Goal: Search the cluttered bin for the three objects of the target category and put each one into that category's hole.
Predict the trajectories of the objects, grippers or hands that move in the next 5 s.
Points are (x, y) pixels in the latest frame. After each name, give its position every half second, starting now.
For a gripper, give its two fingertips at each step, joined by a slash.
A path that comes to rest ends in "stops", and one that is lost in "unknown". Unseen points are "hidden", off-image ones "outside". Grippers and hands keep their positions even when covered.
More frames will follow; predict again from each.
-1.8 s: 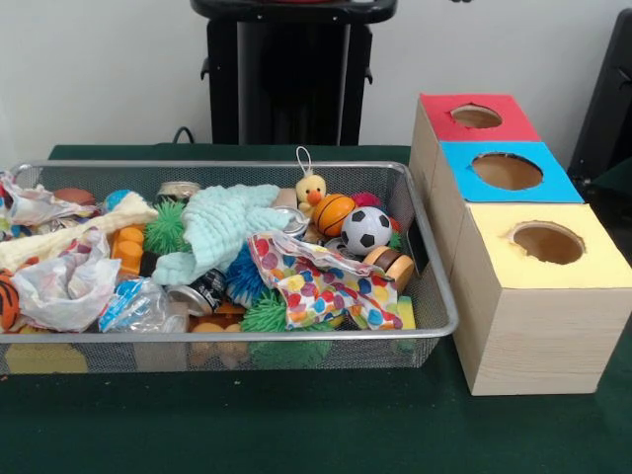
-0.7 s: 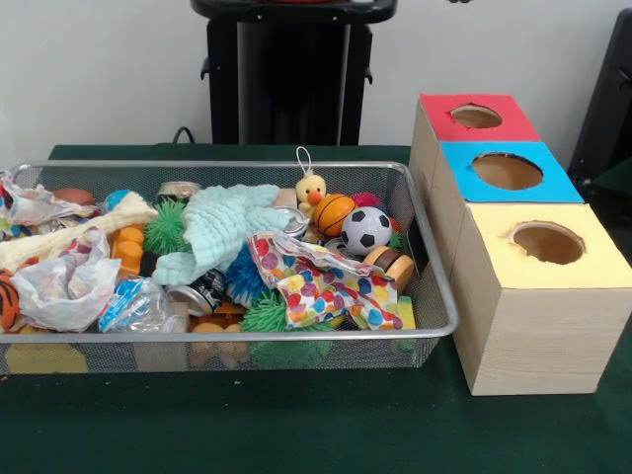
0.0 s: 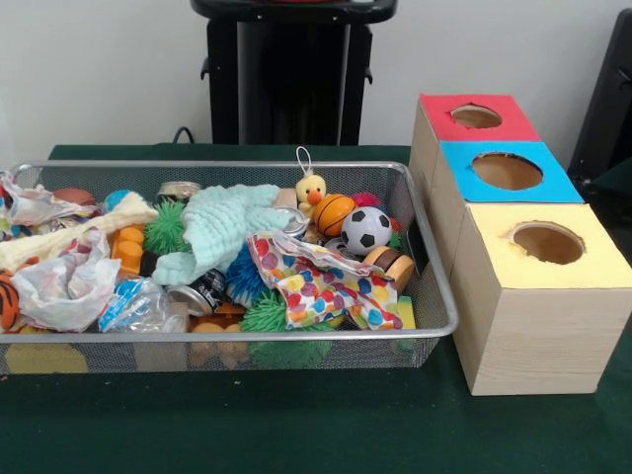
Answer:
gripper: outside outside outside (315, 13)/(315, 13) (283, 66)/(283, 66) (265, 121)/(265, 121) (253, 174)/(253, 174) (259, 194)/(259, 194) (275, 196)/(275, 196) (275, 197)/(275, 197) (259, 198)/(259, 198)

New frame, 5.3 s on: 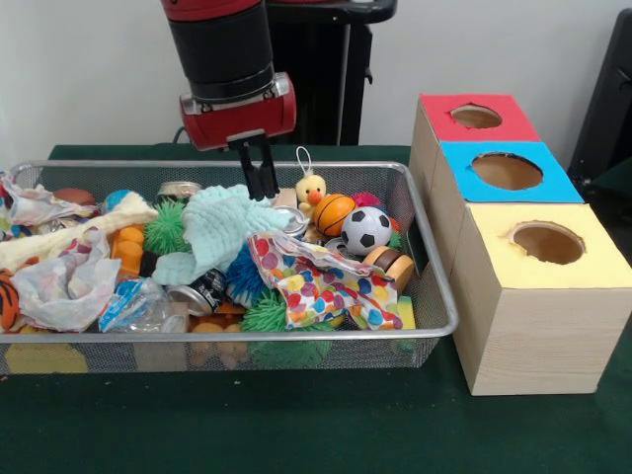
gripper: (262, 199)/(262, 199) (272, 190)/(272, 190) (278, 155)/(278, 155) (286, 134)/(286, 134) (284, 130)/(284, 130) (284, 130)/(284, 130) (272, 130)/(272, 130) (238, 141)/(238, 141) (203, 150)/(203, 150) (207, 148)/(207, 148) (263, 136)/(263, 136)

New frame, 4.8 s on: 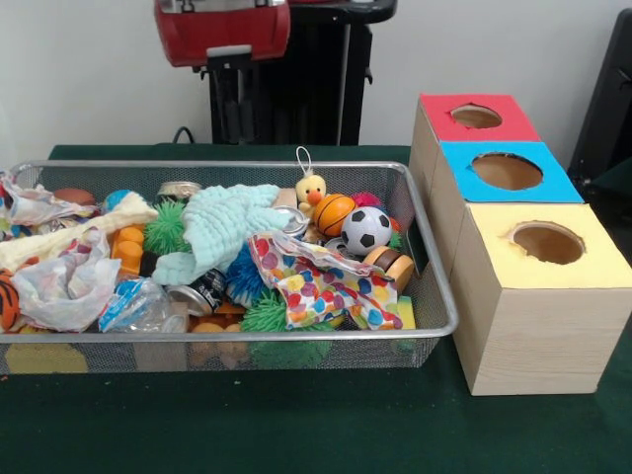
gripper: (236, 139)/(236, 139) (290, 132)/(290, 132) (306, 128)/(306, 128) (286, 127)/(286, 127) (269, 125)/(252, 128) (280, 116)/(240, 122) (278, 114)/(237, 120) (277, 114)/(237, 121) (270, 119)/(229, 125) (243, 128)/(201, 132) (231, 121)/(187, 125)

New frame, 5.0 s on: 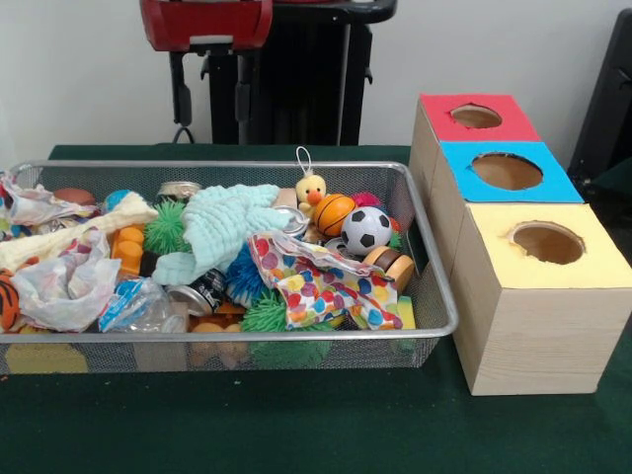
gripper: (227, 120)/(182, 124) (230, 120)/(185, 124) (253, 122)/(210, 127) (256, 123)/(212, 128) (253, 124)/(209, 128) (251, 127)/(208, 131) (253, 140)/(209, 144) (268, 154)/(222, 158) (292, 159)/(248, 164) (303, 159)/(261, 164) (302, 159)/(259, 164)

